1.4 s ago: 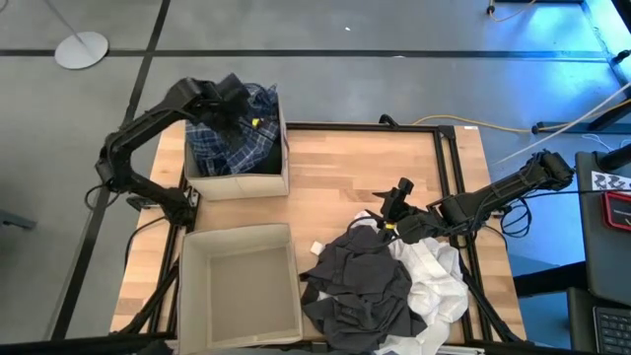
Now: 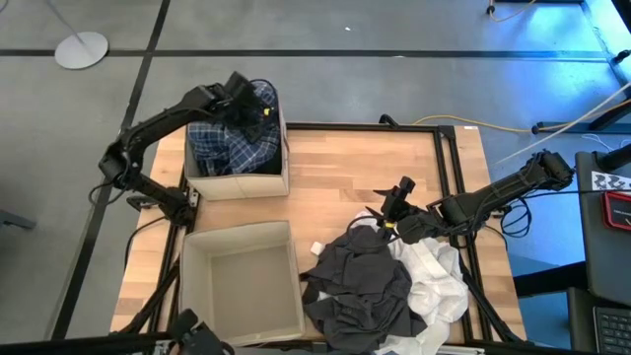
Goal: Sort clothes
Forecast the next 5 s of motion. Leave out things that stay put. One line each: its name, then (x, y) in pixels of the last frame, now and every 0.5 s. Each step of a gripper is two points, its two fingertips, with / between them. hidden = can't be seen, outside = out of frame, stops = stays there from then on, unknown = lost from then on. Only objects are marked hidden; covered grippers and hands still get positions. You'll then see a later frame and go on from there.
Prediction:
dark grey garment: (360, 291) (360, 291) (360, 291) (360, 291) (360, 291) (360, 291) (360, 291) (359, 290) (354, 264) (356, 261) (358, 242)
white garment: (414, 287) (414, 287) (414, 287) (414, 287) (414, 287) (414, 287) (414, 287) (414, 286) (411, 272) stops
robot's left gripper: (247, 117)/(254, 125) (228, 117)/(236, 126) (237, 157)/(243, 165) (240, 130)/(248, 139) (258, 160)/(261, 172) (272, 199)/(273, 212) (274, 201)/(275, 214) (274, 195)/(275, 208) stops
robot's right gripper: (366, 206)/(374, 191) (366, 206)/(374, 191) (366, 206)/(374, 191) (366, 206)/(374, 192) (362, 217)/(368, 201) (351, 276)/(347, 259) (356, 308)/(354, 290) (364, 300)/(362, 283) (361, 269)/(360, 260) (360, 255)/(360, 253) (365, 205)/(366, 203)

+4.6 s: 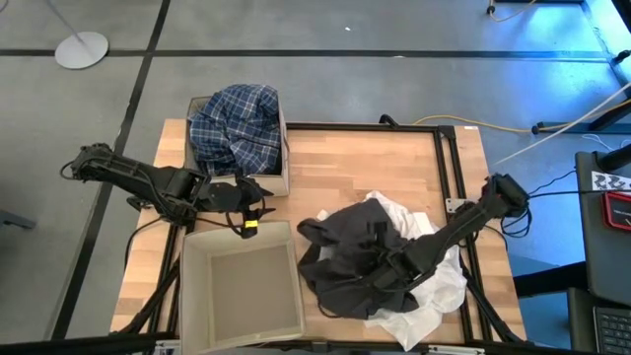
dark grey garment: (356, 260) (358, 238) (351, 226) (344, 214) (343, 213) (342, 212) (342, 212) (339, 205) (313, 129) (273, 100) (232, 88)
robot's left gripper: (273, 195)/(275, 208) (274, 195)/(276, 209) (277, 188)/(279, 201) (292, 172)/(294, 187) (299, 166)/(303, 189) (317, 176)/(319, 199) (320, 182)/(320, 190) (322, 173)/(322, 176) (281, 90)/(283, 92) (203, 57)/(206, 59) (176, 46)/(179, 47)
robot's right gripper: (360, 248)/(360, 247) (367, 192)/(367, 191) (358, 162)/(359, 160) (339, 172)/(339, 170) (333, 175)/(333, 174) (322, 177)/(322, 175) (316, 178)/(316, 176) (352, 177)/(359, 159) (395, 179)/(406, 161) (386, 189)/(397, 172) (385, 189)/(396, 173)

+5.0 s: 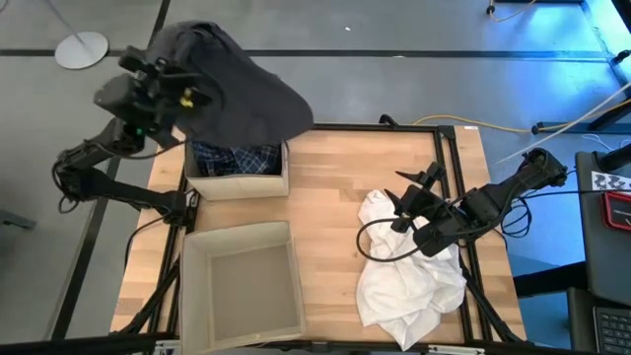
dark grey garment: (232, 88) (209, 96) (230, 119) (235, 131) (235, 139) stops
robot's left gripper: (176, 46)/(179, 47) (158, 47)/(160, 49) (230, 86)/(232, 89) (239, 107)/(240, 109) (244, 143)/(245, 144) (243, 145)/(247, 150) (233, 137)/(241, 148) (238, 133)/(243, 146) (245, 155)/(249, 169) stops
robot's right gripper: (385, 189)/(396, 173) (385, 188)/(396, 172) (385, 187)/(396, 171) (383, 190)/(395, 174) (380, 193)/(391, 177) (380, 193)/(392, 177) (380, 193)/(392, 177) (380, 215)/(387, 198) (393, 254)/(398, 239) (402, 253)/(407, 240) (397, 245)/(399, 241)

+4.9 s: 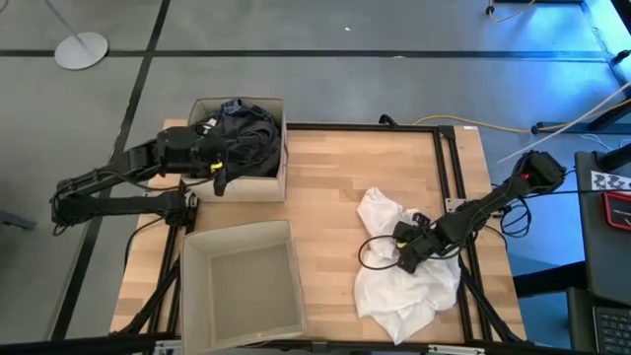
white garment: (405, 265) (389, 262) (368, 234) (347, 205) (325, 177) (323, 183) (321, 190) (319, 191) (321, 195) (321, 188) (294, 155)
robot's left gripper: (247, 156)/(250, 169) (250, 158)/(254, 171) (260, 156)/(264, 170) (264, 154)/(267, 167) (285, 143)/(285, 160) (309, 158)/(309, 177) (316, 162)/(316, 181) (318, 165)/(317, 183) (318, 174)/(318, 177) (317, 171)/(317, 174) (285, 112)/(285, 115)
robot's right gripper: (400, 247)/(403, 239) (377, 242)/(377, 241) (354, 225)/(354, 224) (342, 181)/(342, 180) (335, 160)/(335, 159) (324, 168)/(324, 167) (317, 174)/(318, 172) (310, 174)/(310, 173) (307, 177)/(308, 170) (335, 165)/(343, 144) (368, 175)/(376, 155)

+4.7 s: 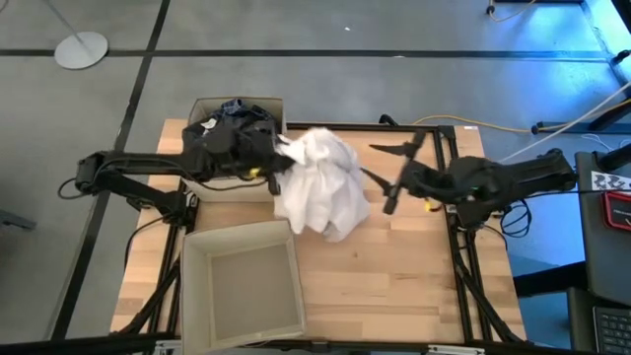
white garment: (320, 183) (277, 137) (242, 117) (227, 189) (218, 223) (243, 240) (256, 251) (254, 251) (252, 252) (252, 264) (252, 284)
robot's left gripper: (309, 152)/(309, 155) (259, 82)/(261, 84) (219, 76)/(220, 79) (179, 128)/(175, 132) (207, 184)/(203, 188) (259, 212)/(259, 216) (256, 236)/(257, 241) (256, 235)/(258, 245) (243, 232)/(241, 252) (231, 218)/(228, 238) (238, 216)/(236, 237)
robot's right gripper: (358, 167)/(367, 145) (366, 177)/(374, 158) (366, 178)/(373, 159) (366, 178)/(374, 159) (366, 178)/(374, 159) (367, 180)/(375, 161) (359, 191)/(366, 173) (356, 204)/(361, 186) (355, 205)/(360, 187) (352, 207)/(356, 188) (343, 211)/(345, 190)

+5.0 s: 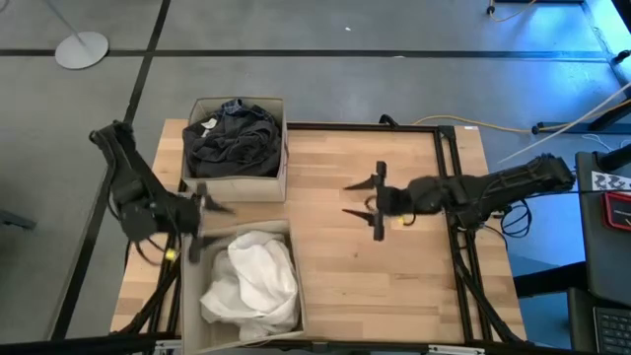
robot's left gripper: (238, 216)/(236, 237) (225, 170)/(228, 187) (226, 165)/(231, 180) (233, 171)/(237, 186) (242, 195)/(241, 205) (244, 198)/(244, 201) stops
robot's right gripper: (343, 211)/(345, 190) (339, 172)/(340, 155) (340, 163)/(340, 159) (340, 168)/(340, 167) (347, 191)/(347, 191) (358, 195)/(358, 195) (360, 197)/(360, 197) (379, 186)/(379, 186) (396, 186)/(396, 186) (397, 189)/(397, 189) (396, 192)/(396, 192)

